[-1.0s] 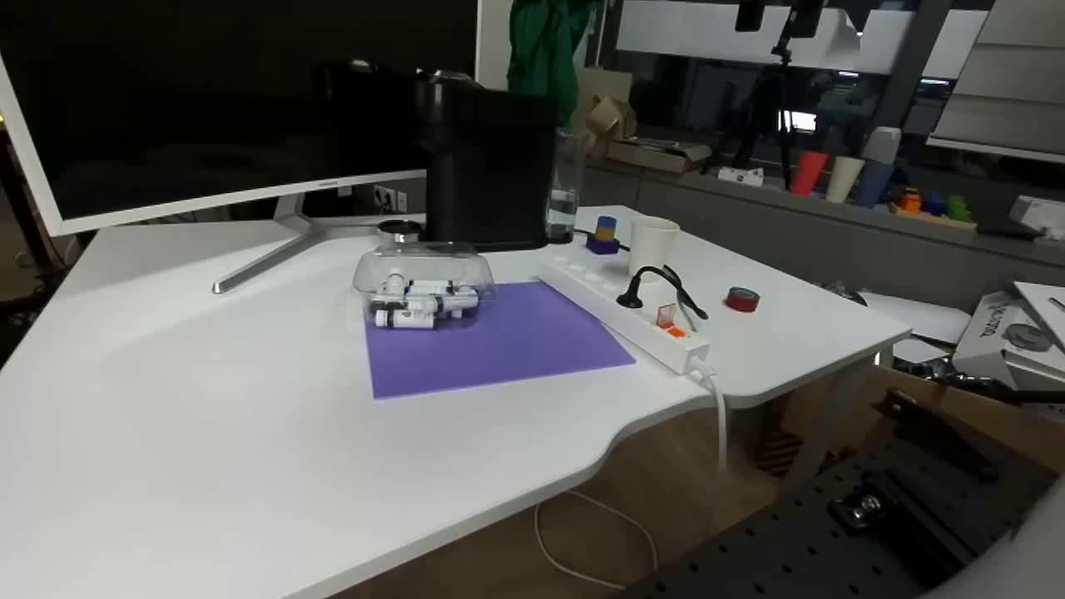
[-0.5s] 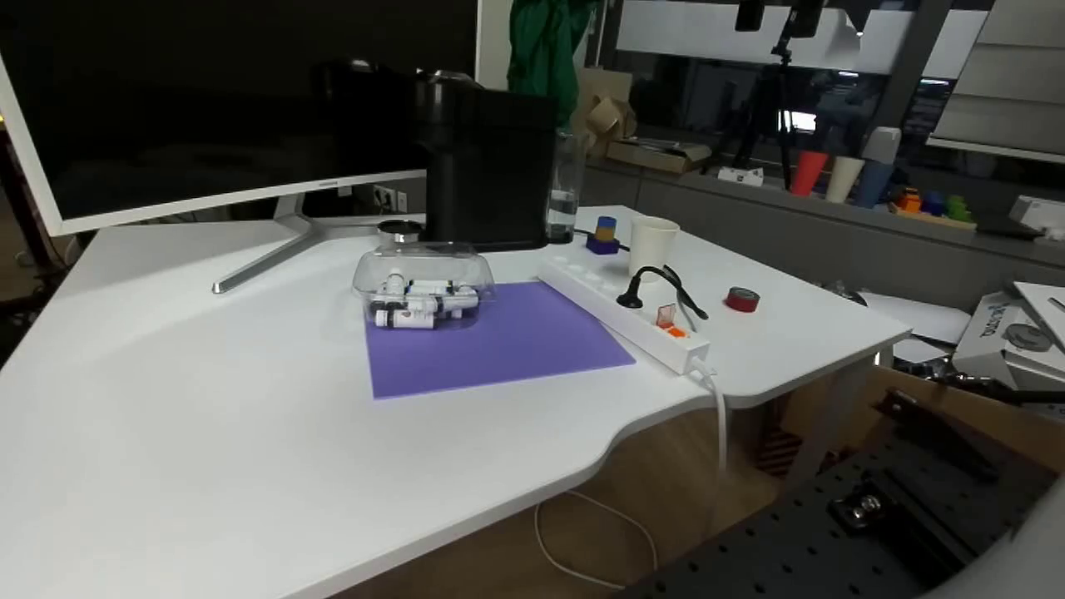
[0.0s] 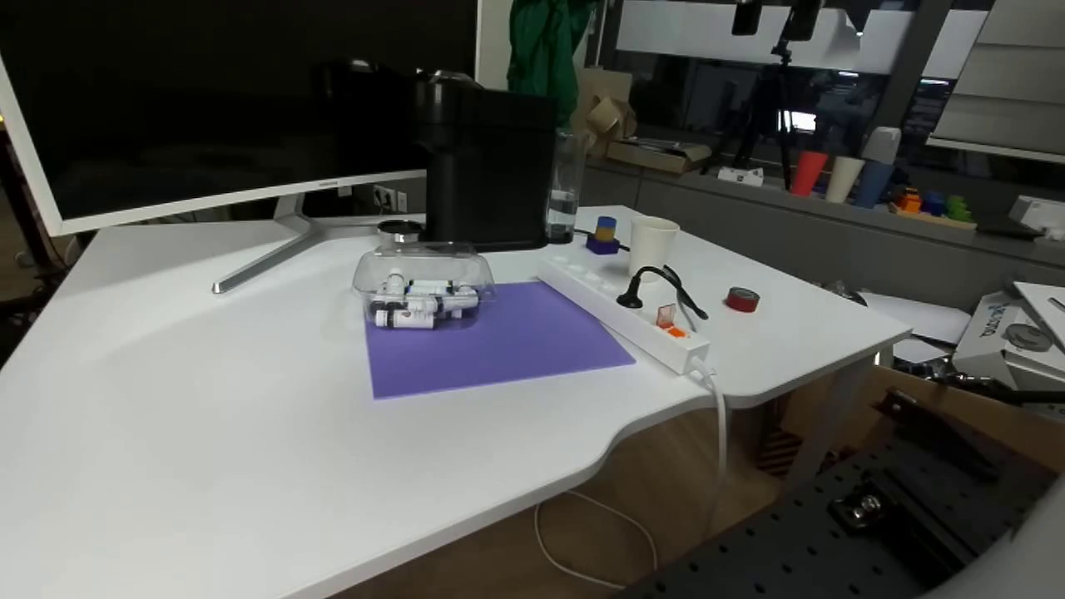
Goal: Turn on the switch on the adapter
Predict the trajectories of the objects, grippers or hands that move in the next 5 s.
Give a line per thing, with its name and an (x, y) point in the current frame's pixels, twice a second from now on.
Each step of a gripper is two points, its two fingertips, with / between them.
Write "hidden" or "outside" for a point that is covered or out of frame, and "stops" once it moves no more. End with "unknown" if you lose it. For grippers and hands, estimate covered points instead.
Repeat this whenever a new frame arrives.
gripper: (793, 40)/(745, 35) (754, 134)/(707, 139) (732, 230)/(700, 238) (711, 276)/(704, 278) (706, 300)/(706, 300) (700, 307)/(700, 307) (679, 308)/(679, 308) (681, 318)/(681, 318) (683, 325)/(683, 326) stops

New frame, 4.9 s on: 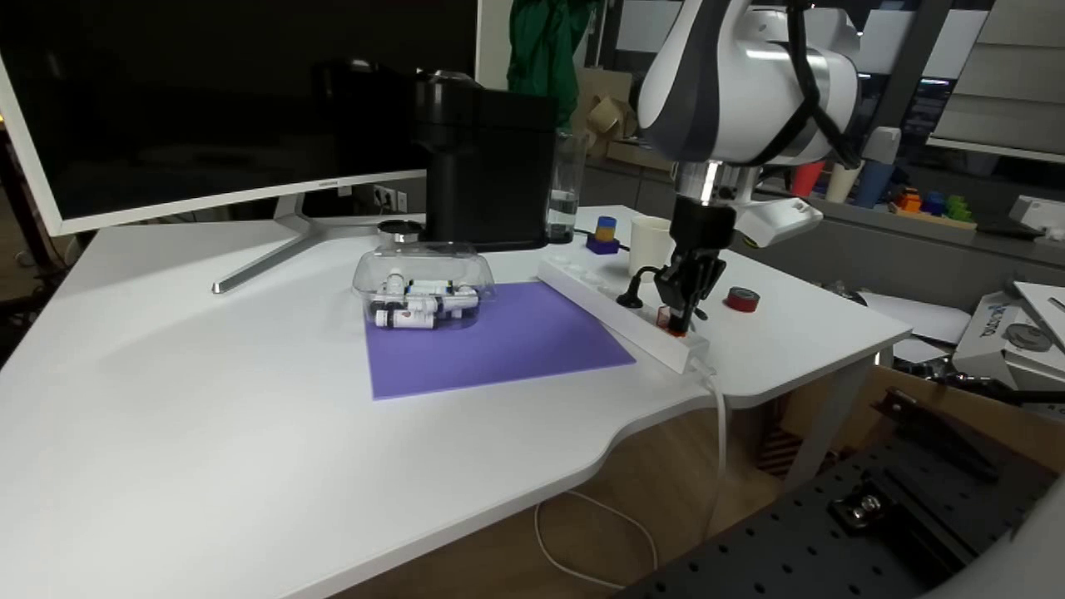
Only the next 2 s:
gripper: (678, 329)/(678, 329) (679, 330)/(678, 330) (680, 329)/(679, 329) (687, 274)/(686, 274) (704, 211)/(684, 217)

